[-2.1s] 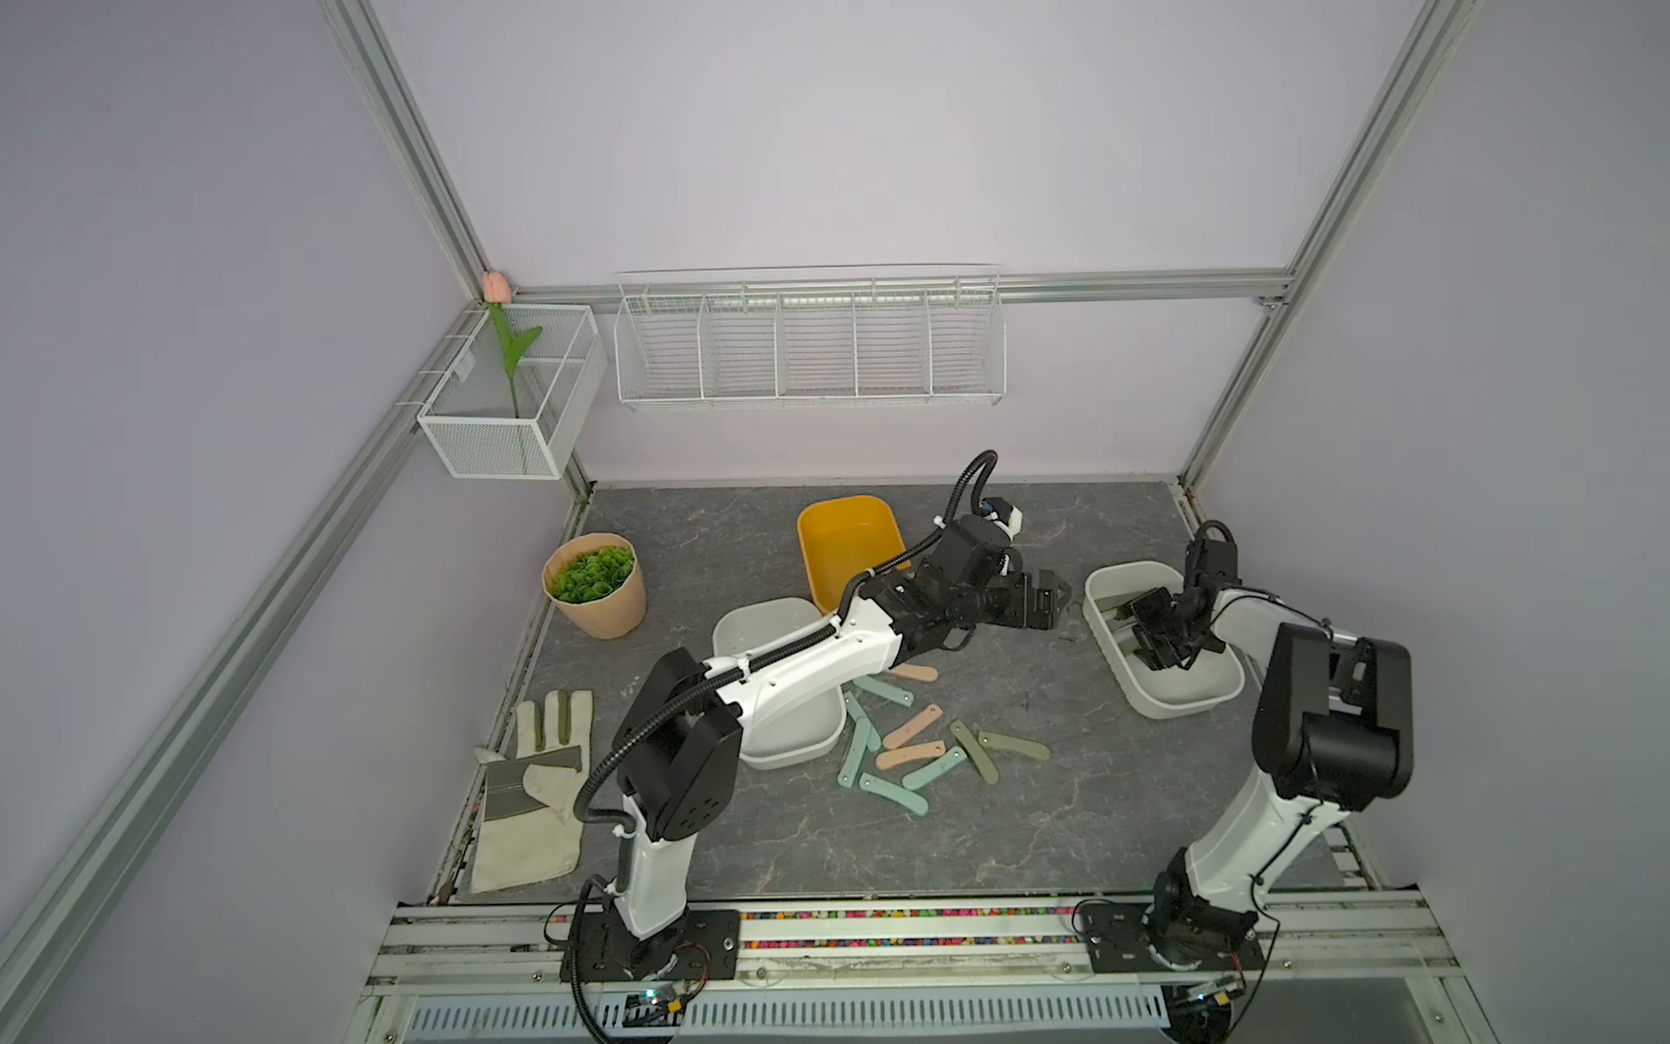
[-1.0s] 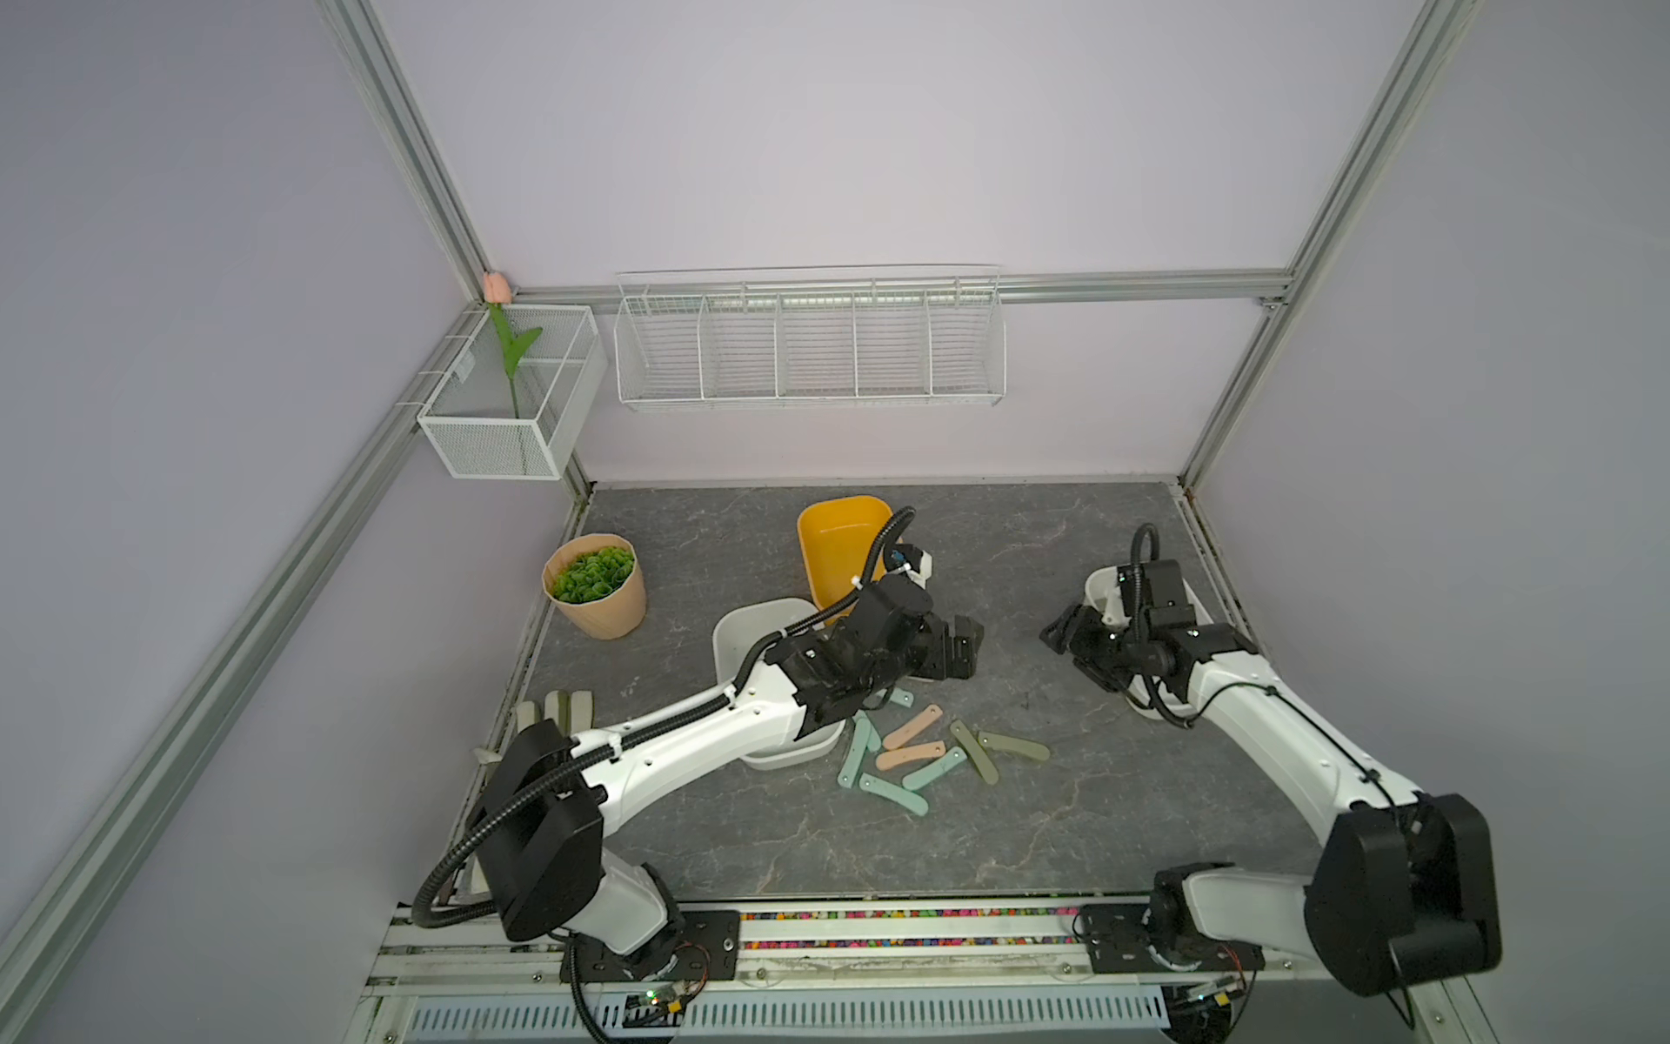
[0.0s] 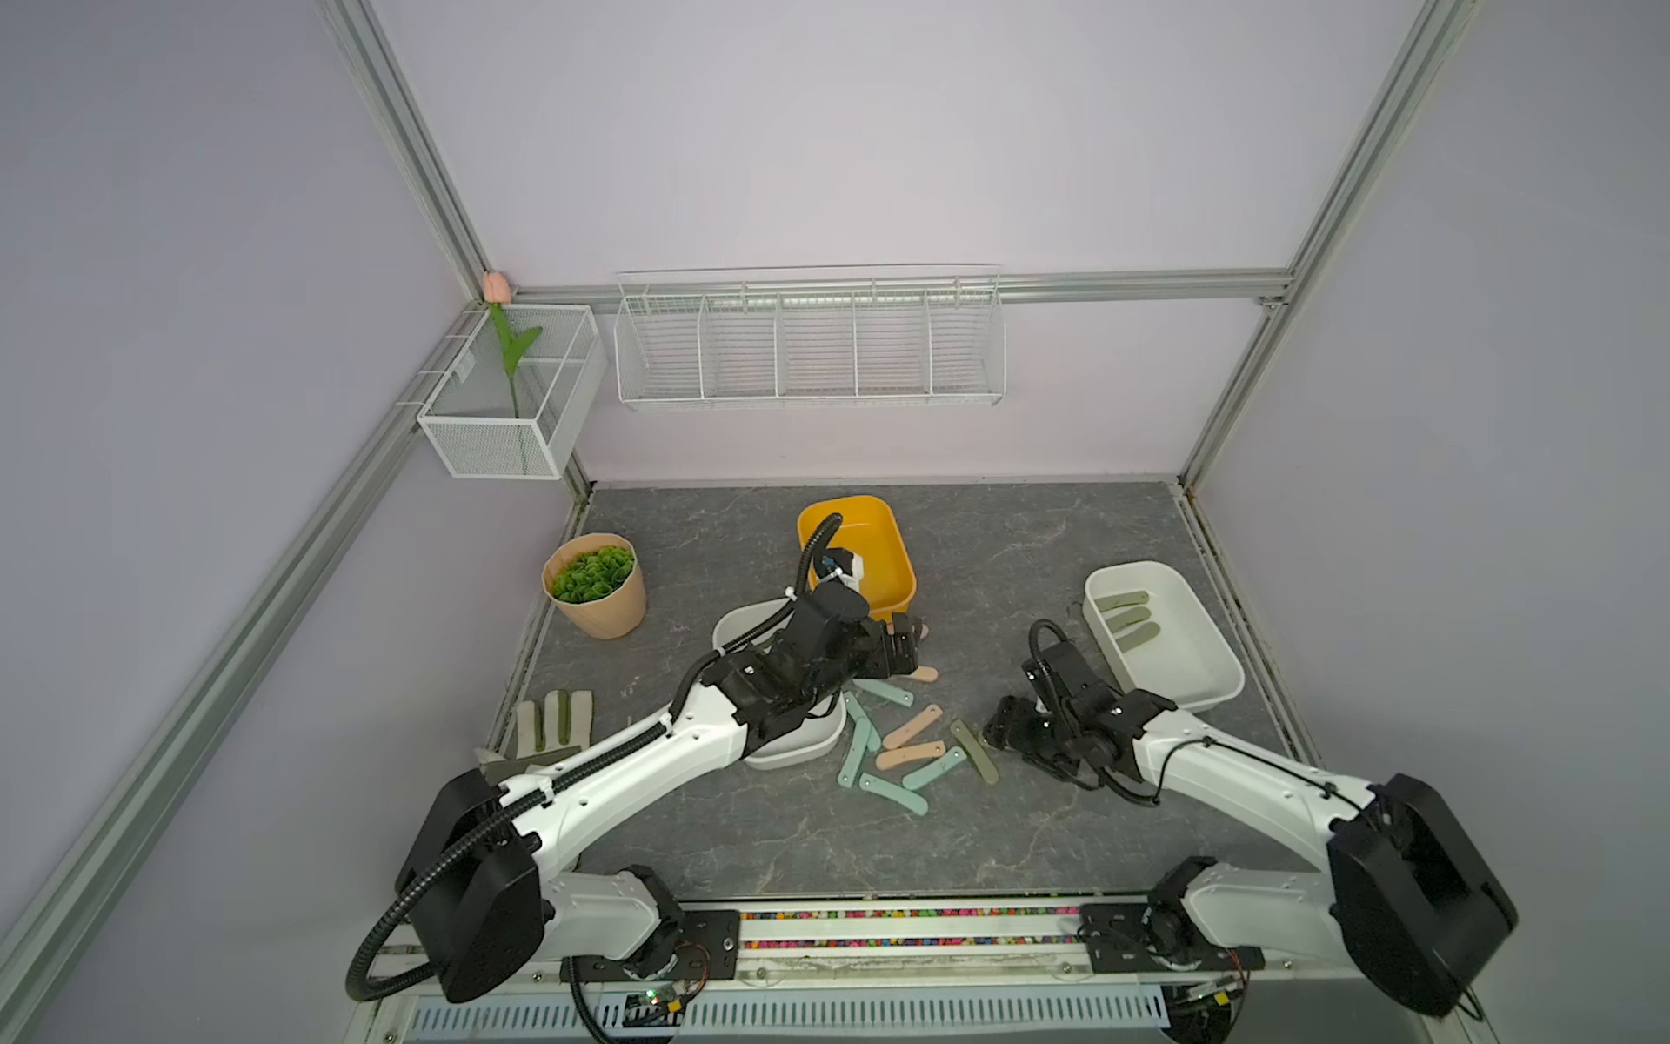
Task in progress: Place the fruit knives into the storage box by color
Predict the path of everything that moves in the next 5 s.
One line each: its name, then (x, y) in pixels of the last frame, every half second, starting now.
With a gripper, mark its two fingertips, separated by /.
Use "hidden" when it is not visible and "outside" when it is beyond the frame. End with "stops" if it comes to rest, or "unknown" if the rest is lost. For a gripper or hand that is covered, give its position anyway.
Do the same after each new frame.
robot's right gripper: (985, 732)/(1027, 754) (973, 716)/(1015, 739) (969, 678)/(1010, 700) (978, 693)/(1022, 706) (969, 699)/(1009, 693) (971, 702)/(997, 695) (978, 695)/(996, 691) (980, 691)/(1008, 689) (982, 714)/(1011, 710) (979, 699)/(1004, 696) (981, 695)/(996, 694)

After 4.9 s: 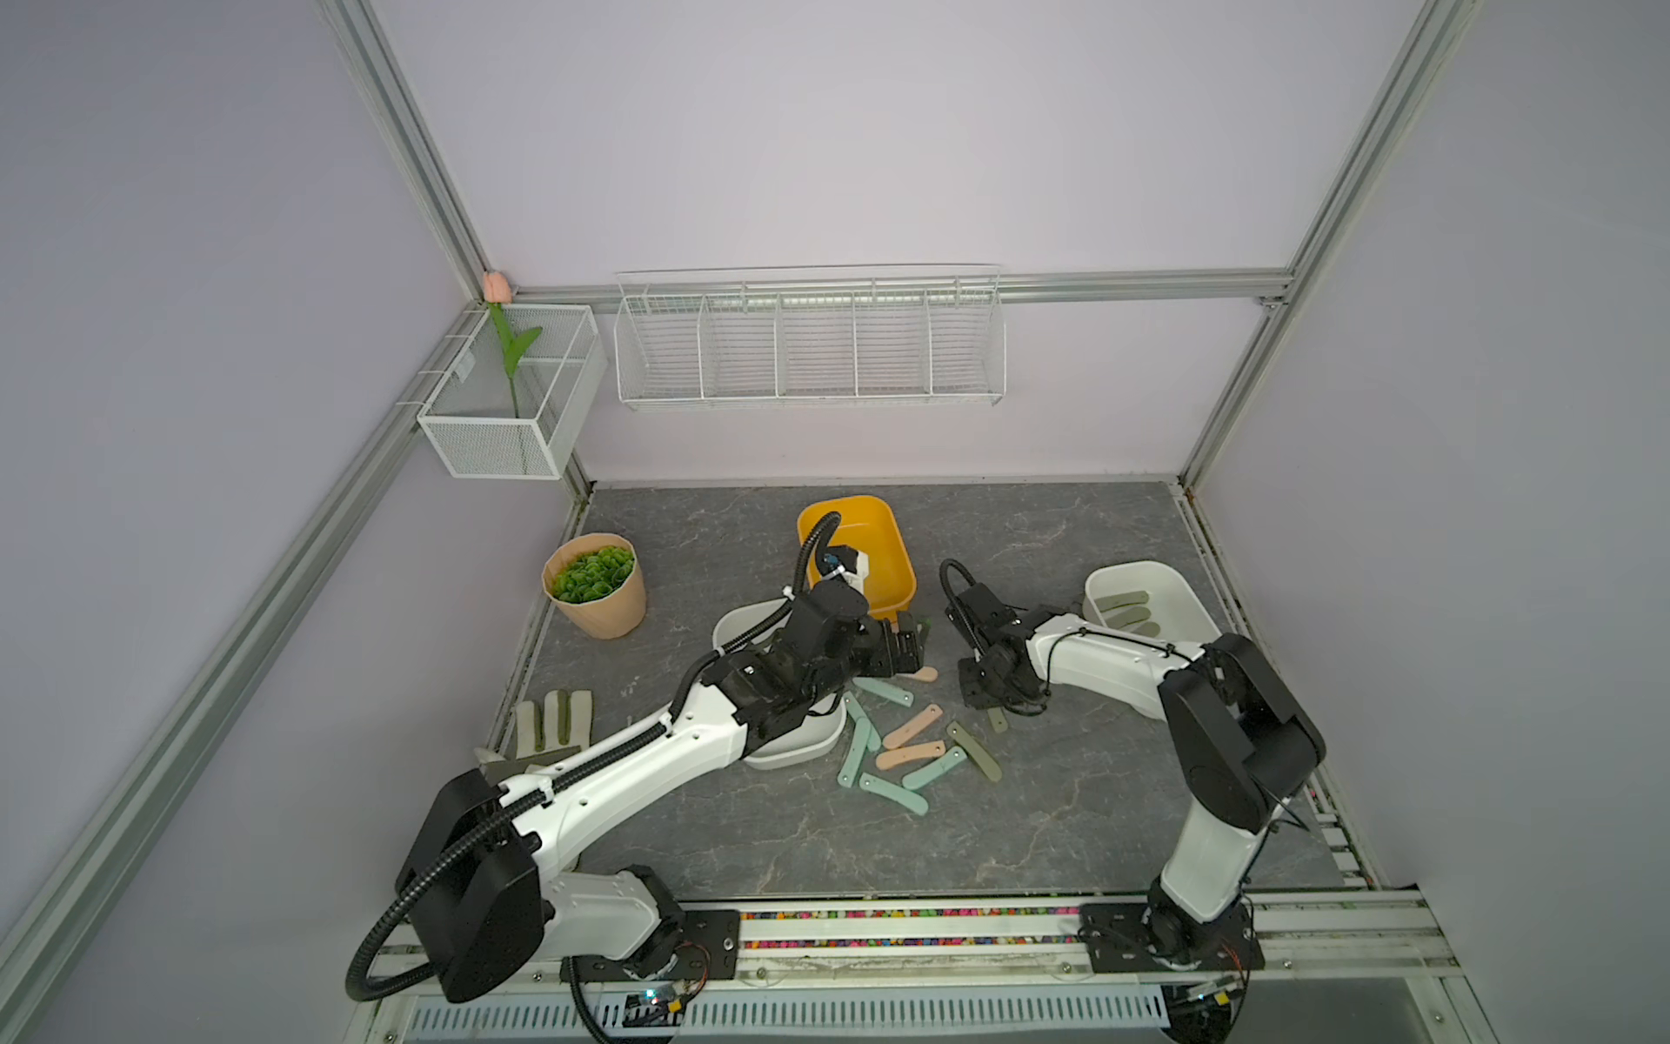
olive green fruit knife: (992, 705) (1005, 671) (1096, 624) (1163, 648) (1168, 660) (1161, 658) (1157, 653) (1153, 650) (1151, 650) hidden hidden
robot's left gripper: (861, 624)/(927, 623) (865, 624)/(931, 624) (920, 593)/(986, 594) (967, 574)/(1032, 577) (975, 580)/(1040, 584) (977, 574)/(1041, 577) (976, 575)/(1040, 578) (975, 573)/(1040, 576) (936, 584)/(1002, 587) (863, 630)/(928, 628) (848, 630)/(914, 624)
robot's right gripper: (980, 696)/(996, 694) (993, 656)/(1008, 657) (1108, 595)/(1121, 604) (1162, 638)/(1172, 651) (1166, 654)/(1175, 668) (1158, 650)/(1167, 664) (1153, 645)/(1162, 660) (1147, 629)/(1162, 657) (1112, 578)/(1135, 605) (1005, 690)/(1044, 693) (980, 757)/(1024, 742)

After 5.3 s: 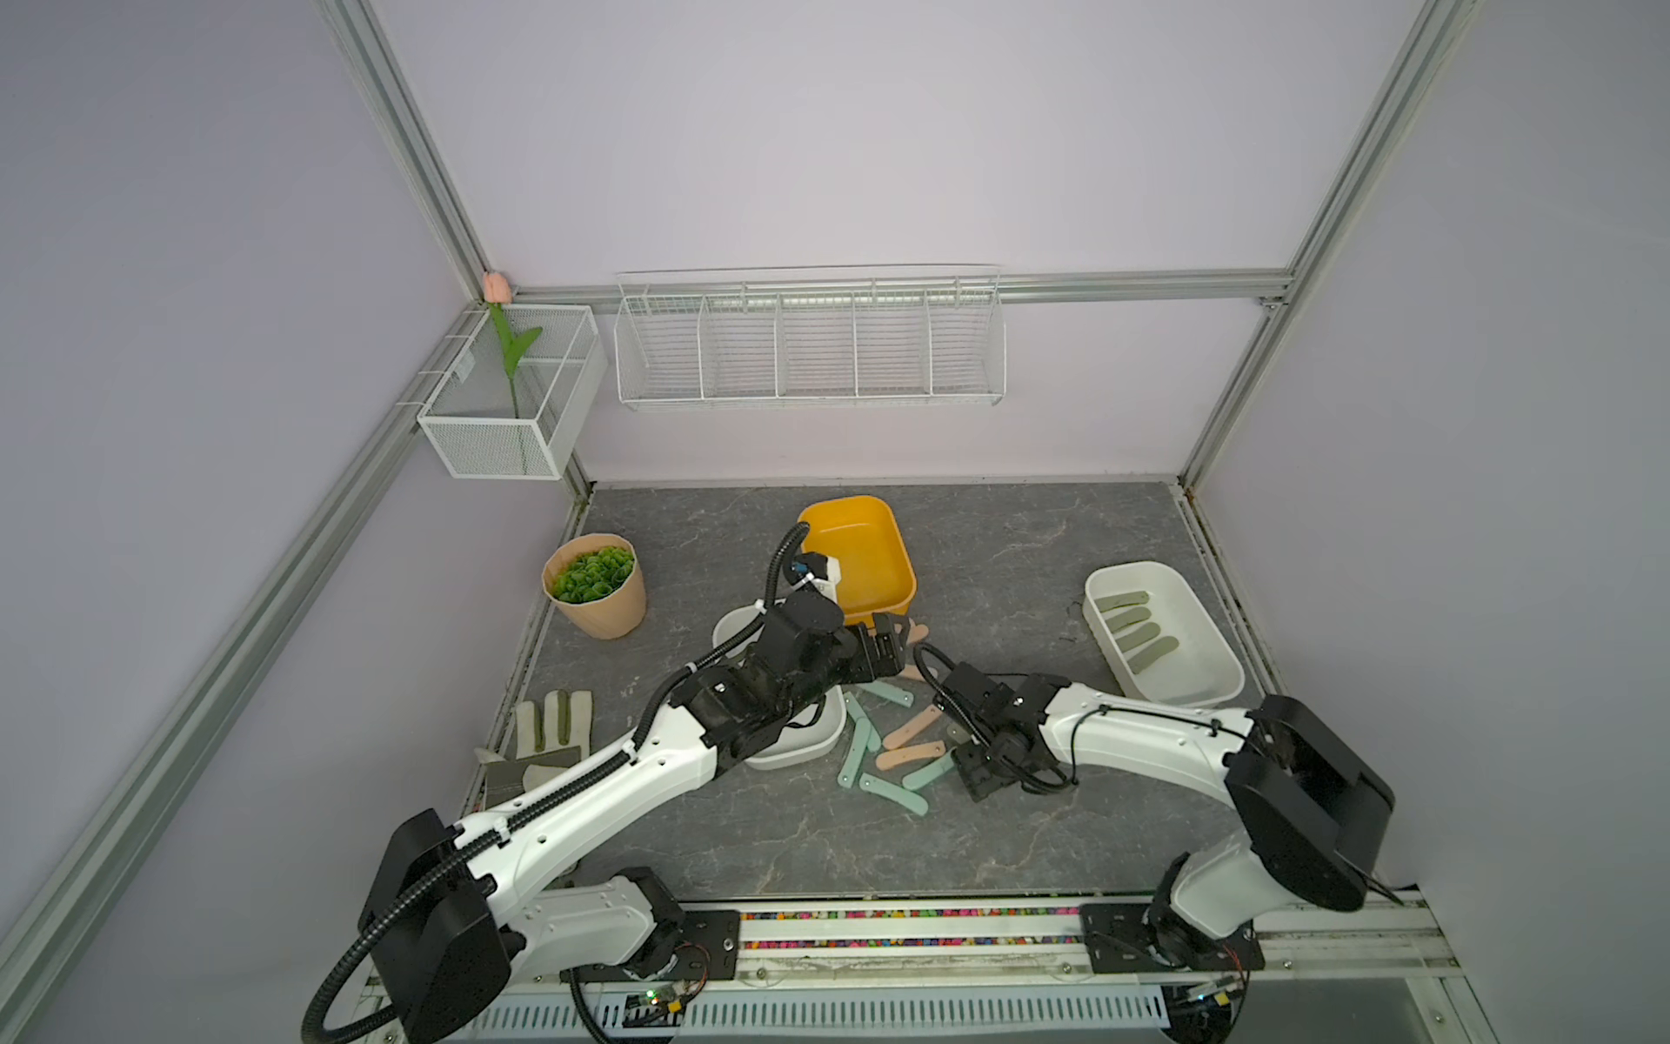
olive green fruit knife: (973, 752) (981, 742) (989, 733) (997, 723) (997, 723) (995, 723) (998, 723) (1006, 715) (1058, 653) (1139, 639) (1177, 661)
robot's left gripper: (841, 630)/(907, 623) (841, 630)/(907, 622) (841, 630)/(906, 622) (841, 629)/(907, 622) (845, 629)/(910, 622) (846, 627)/(911, 620) (847, 629)/(911, 622) (849, 629)/(913, 622) (872, 613)/(936, 607) (950, 574)/(1011, 570) (976, 578)/(1035, 576)
robot's right gripper: (972, 779)/(1012, 759) (993, 744)/(1024, 733) (981, 734)/(1020, 720) (984, 714)/(1020, 705) (976, 716)/(1005, 710) (976, 718)/(999, 713) (984, 719)/(1003, 715) (991, 717)/(1008, 713) (1021, 634)/(1038, 636) (1142, 621)/(1157, 633) (1173, 658)/(1184, 671)

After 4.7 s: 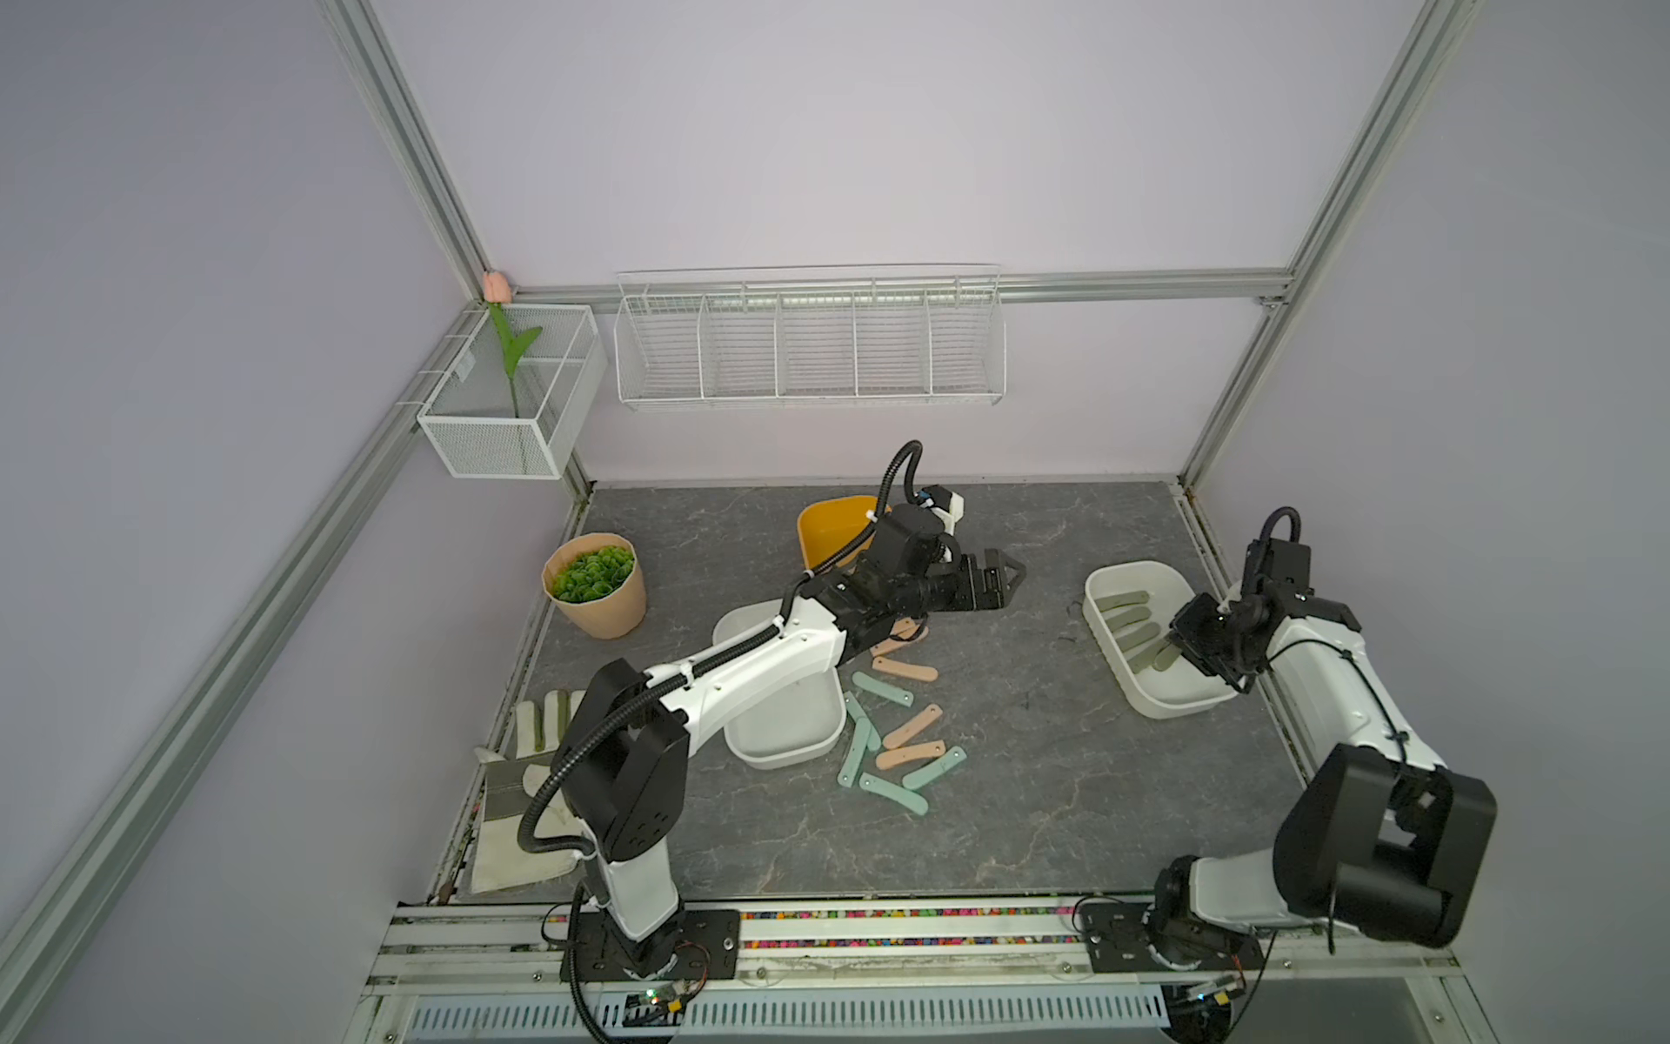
olive green fruit knife: (1151, 650) (1151, 650) (1151, 650) (1151, 650) (1151, 650) (1151, 650) (1151, 650) (1148, 645) (1138, 630) stops
olive green fruit knife: (1177, 650) (1177, 668) (1172, 676) (1166, 676) (1166, 676) (1166, 676) hidden (1164, 668) (1154, 653) (1142, 645) (1140, 645)
white storage box: (1161, 637) (1161, 637) (1161, 637) (1161, 637) (1161, 637) (1161, 637) (1161, 637) (1156, 629) (1146, 617) stops
robot's left gripper: (966, 576)/(1026, 573) (978, 578)/(1037, 576) (980, 576)/(1039, 575) (980, 573)/(1039, 571) (959, 571)/(1022, 568) (895, 550)/(964, 548) (865, 554)/(936, 555) (860, 558)/(931, 559) (860, 564)/(931, 566) (859, 549)/(927, 552) (869, 516)/(931, 521)
robot's right gripper: (1169, 637)/(1181, 651) (1168, 663)/(1179, 676) (1166, 671)/(1177, 684) (1162, 659)/(1180, 683) (1167, 600)/(1198, 641) (1146, 677)/(1184, 727) (1141, 683)/(1176, 733) (1139, 657)/(1170, 706) (1127, 643)/(1154, 692) (1111, 627)/(1141, 674) (1124, 633)/(1160, 676)

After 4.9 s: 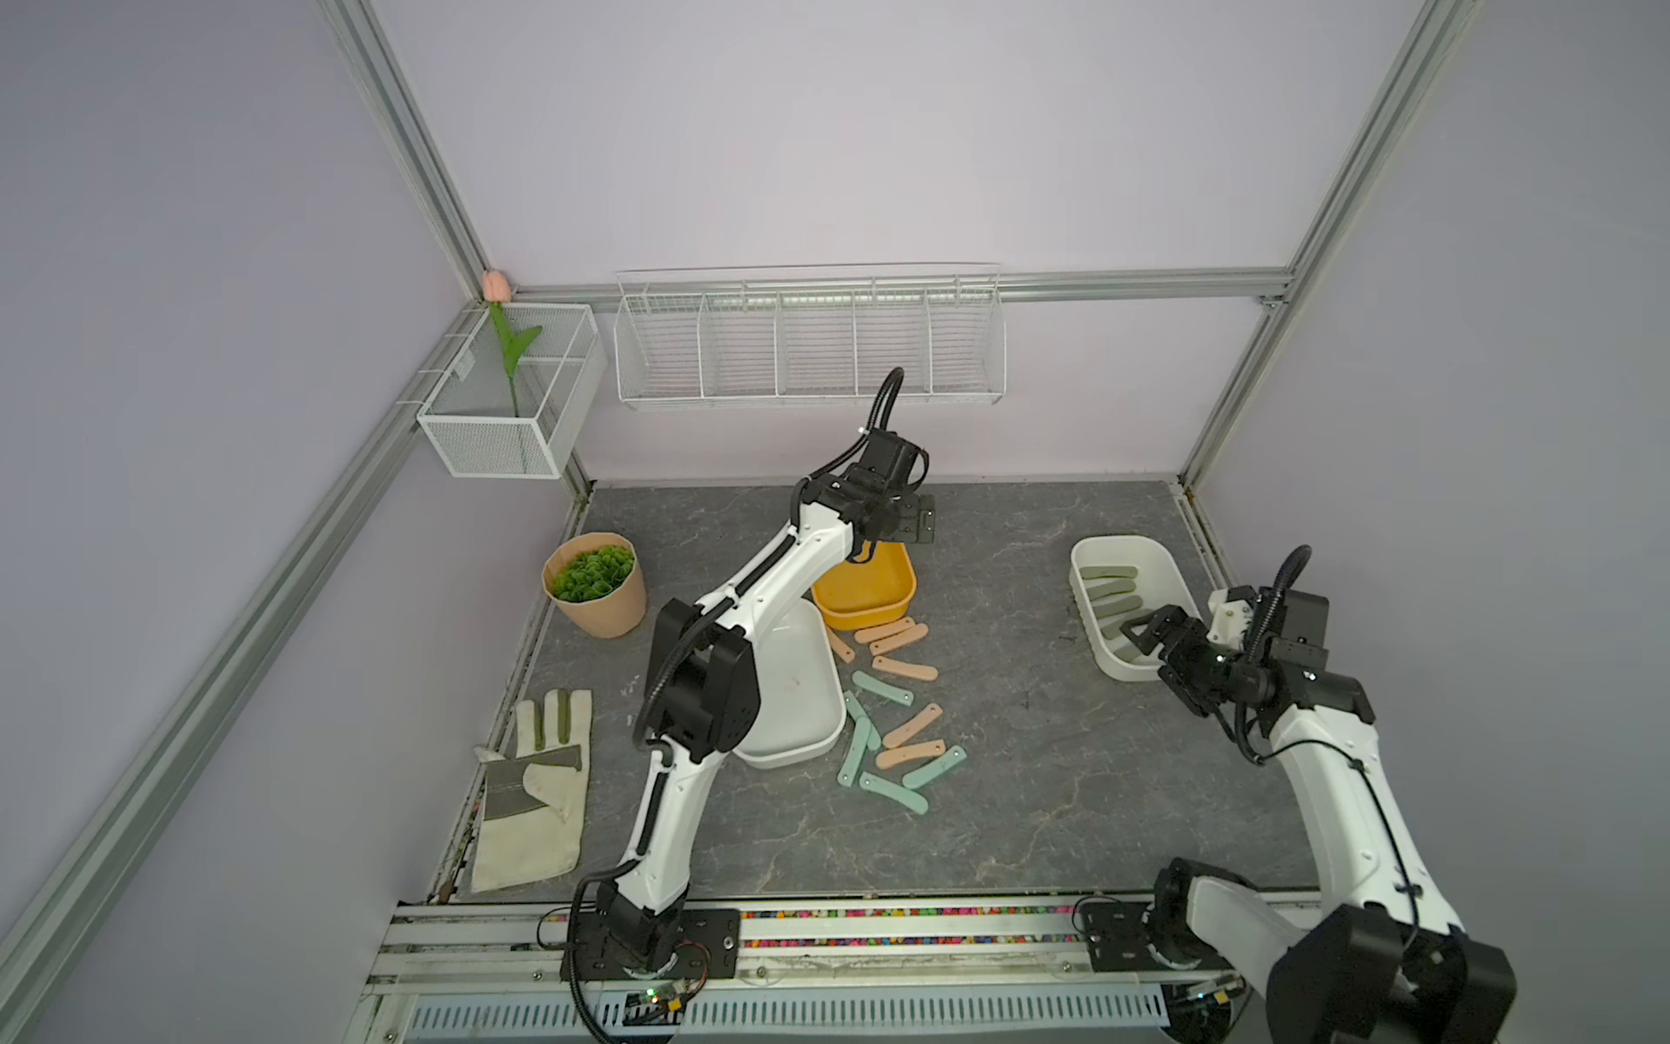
yellow storage box: (856, 559) (856, 559) (861, 561) (921, 556) (982, 573) (1004, 600) stops
robot's left gripper: (867, 518)/(930, 523) (872, 522)/(931, 526) (905, 539)/(960, 533) (980, 545)/(1032, 536) (1016, 601)/(1070, 597) (1030, 647)/(1086, 649) (1017, 638)/(1074, 642) (917, 644)/(973, 632) stops
robot's right gripper: (1123, 628)/(1159, 671) (1116, 664)/(1155, 706) (1123, 679)/(1165, 721) (1127, 685)/(1170, 728) (1128, 686)/(1172, 729) (1139, 677)/(1182, 721) (1132, 639)/(1172, 683) (1048, 575)/(1097, 605) (1016, 584)/(1070, 606) (1016, 599)/(1069, 619) (1006, 565)/(1058, 583)

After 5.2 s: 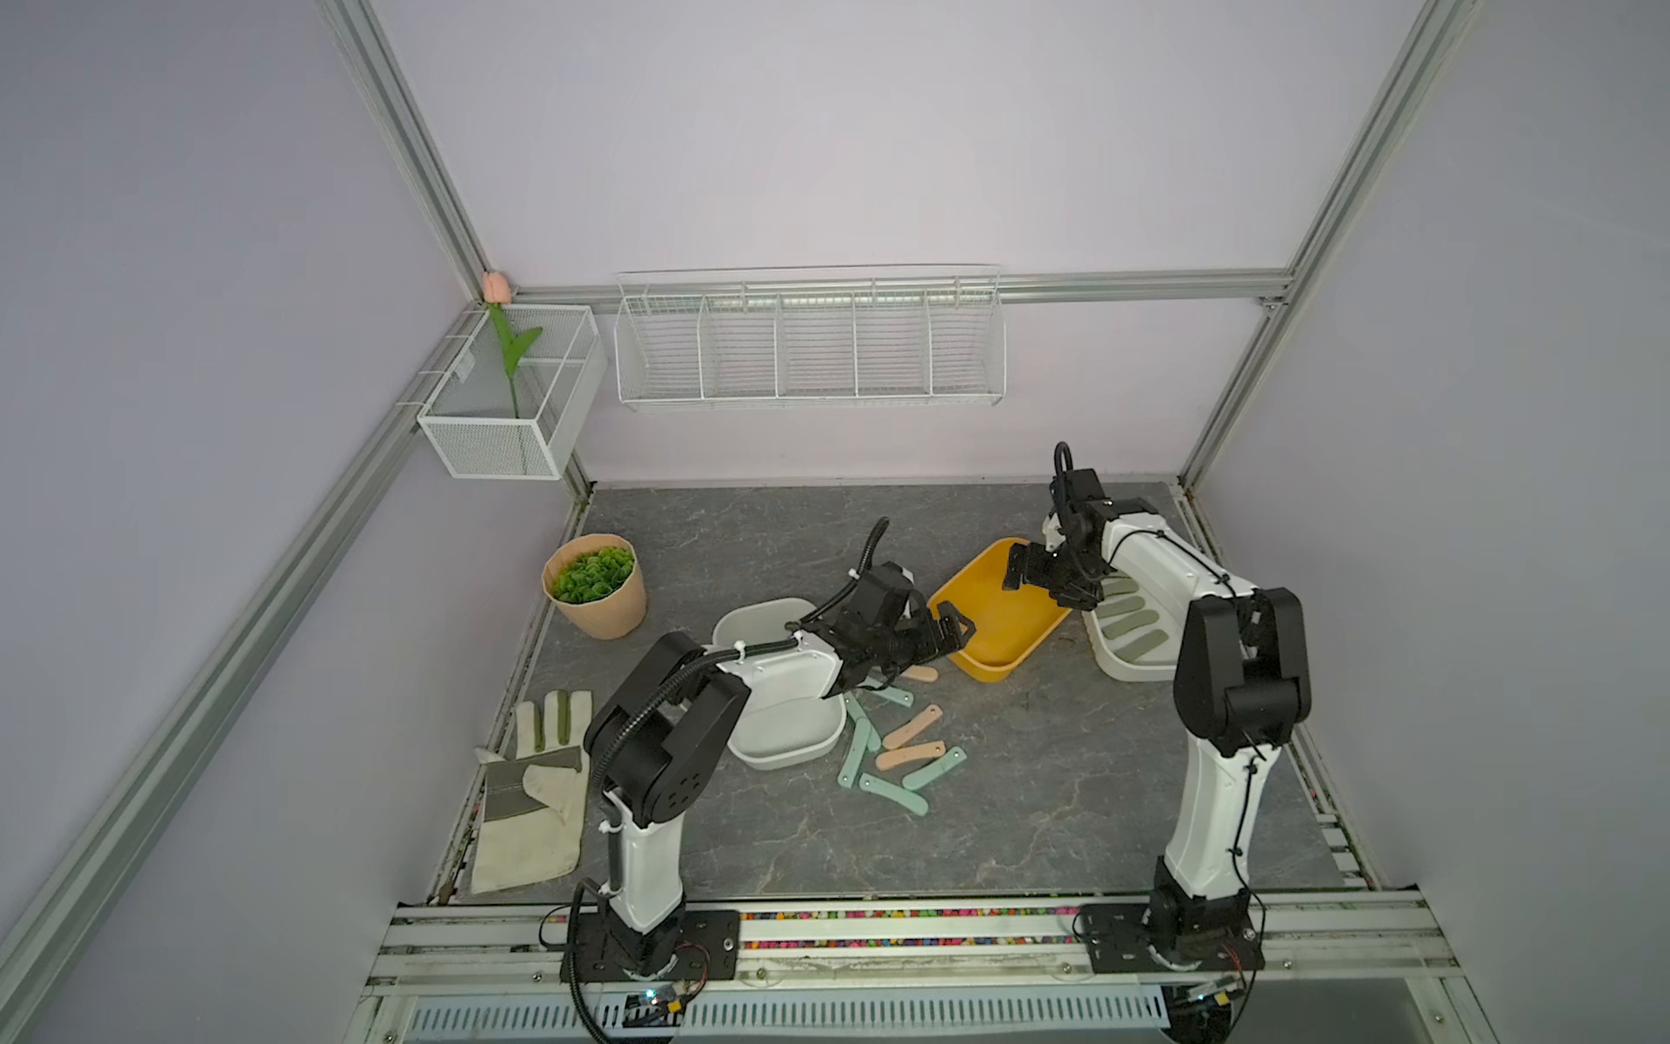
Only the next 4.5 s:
yellow storage box: (999, 608) (1018, 614) (1037, 620) stops
white storage box: (780, 681) (780, 681) (780, 681) (780, 681) (780, 681) (777, 685) (750, 719) (738, 733) (738, 733) (726, 722)
robot's left gripper: (926, 651)/(976, 630) (949, 636)/(995, 613) (961, 620)/(1006, 597) (941, 611)/(986, 587) (890, 612)/(946, 596) (858, 656)/(919, 646) (812, 666)/(873, 654) (804, 613)/(866, 599) (720, 577)/(776, 546) (702, 578)/(756, 546)
robot's right gripper: (1004, 586)/(1056, 601) (1010, 618)/(1063, 632) (1010, 627)/(1063, 645) (999, 615)/(1052, 635) (1042, 561)/(1088, 584) (992, 593)/(1031, 609) (950, 699)/(1001, 698) (906, 780)/(963, 751) (810, 810)/(863, 779) (757, 747)/(809, 733)

